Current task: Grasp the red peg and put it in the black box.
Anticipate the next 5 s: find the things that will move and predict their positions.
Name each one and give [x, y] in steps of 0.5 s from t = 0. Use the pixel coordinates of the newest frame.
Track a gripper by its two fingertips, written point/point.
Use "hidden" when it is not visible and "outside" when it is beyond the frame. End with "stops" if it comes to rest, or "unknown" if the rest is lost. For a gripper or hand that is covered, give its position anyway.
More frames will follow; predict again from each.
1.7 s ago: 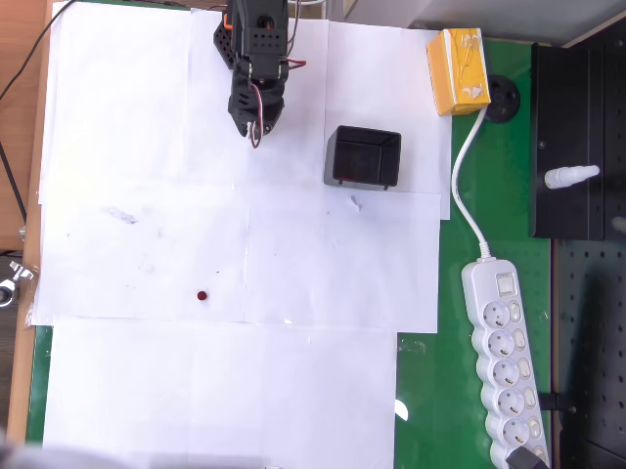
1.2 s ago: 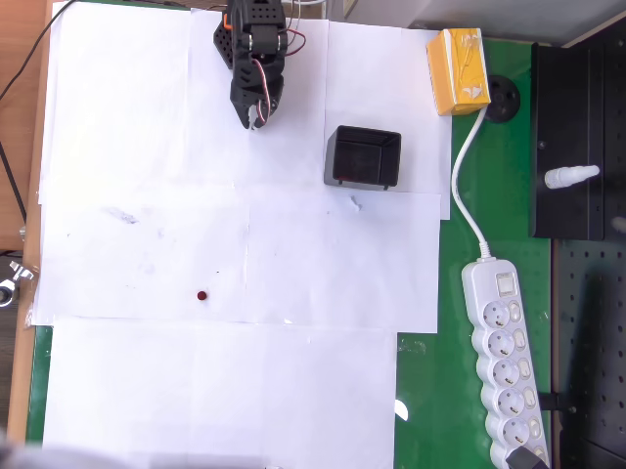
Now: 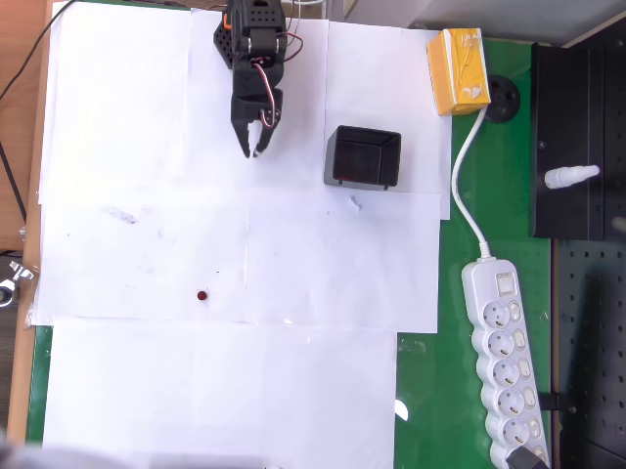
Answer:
black robot gripper: [247, 157]/[255, 157] [246, 177]/[253, 176] [244, 196]/[251, 195] [243, 215]/[249, 214] [224, 231]/[238, 233] [211, 246]/[245, 249] [212, 255]/[261, 257] [222, 257]/[272, 256] [219, 257]/[269, 256] [198, 254]/[249, 258] [181, 251]/[232, 259]

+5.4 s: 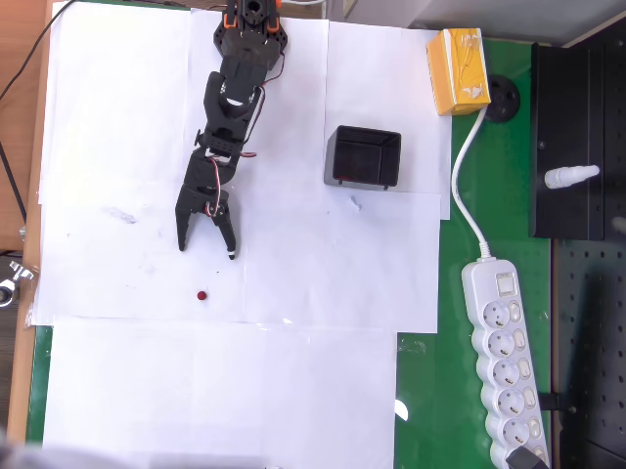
black robot gripper: [182, 251]/[232, 259] [185, 270]/[236, 277] [193, 278]/[247, 281] [196, 279]/[250, 281] [194, 284]/[249, 287] [192, 286]/[246, 289] [191, 289]/[246, 292] [190, 295]/[244, 298] stops

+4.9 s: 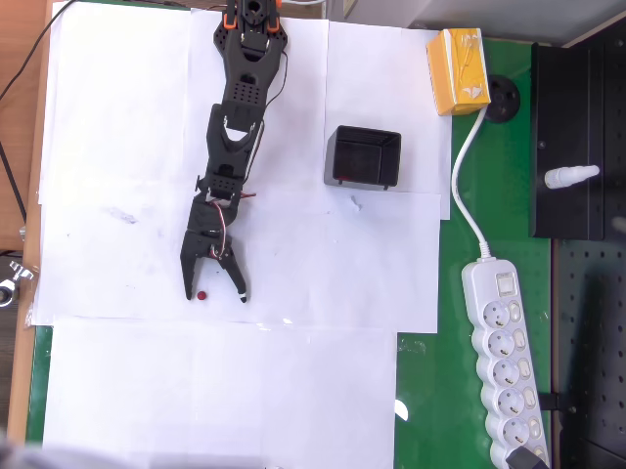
red peg: [202, 295] [202, 295] [202, 295] [197, 295] [197, 295] [193, 294] [235, 281] [311, 221] [367, 173] [369, 162] [354, 167]
black robot gripper: [189, 300]/[244, 303] [189, 299]/[245, 302] [190, 299]/[243, 302] [190, 299]/[202, 301] [190, 299]/[202, 301] [186, 297]/[198, 301] [228, 284]/[240, 289] [305, 225]/[318, 228] [362, 175]/[373, 175] [365, 164]/[375, 162] [362, 163]/[387, 168]

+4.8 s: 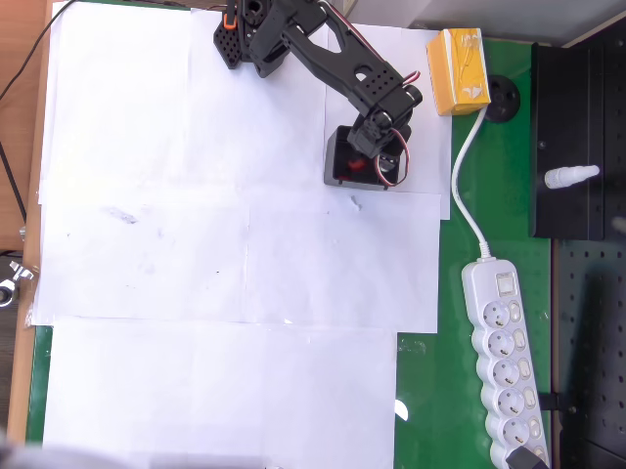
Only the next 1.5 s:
black robot gripper: [363, 163]/[381, 165] [361, 163]/[395, 173] [313, 165]/[325, 167] [252, 137]/[261, 138]

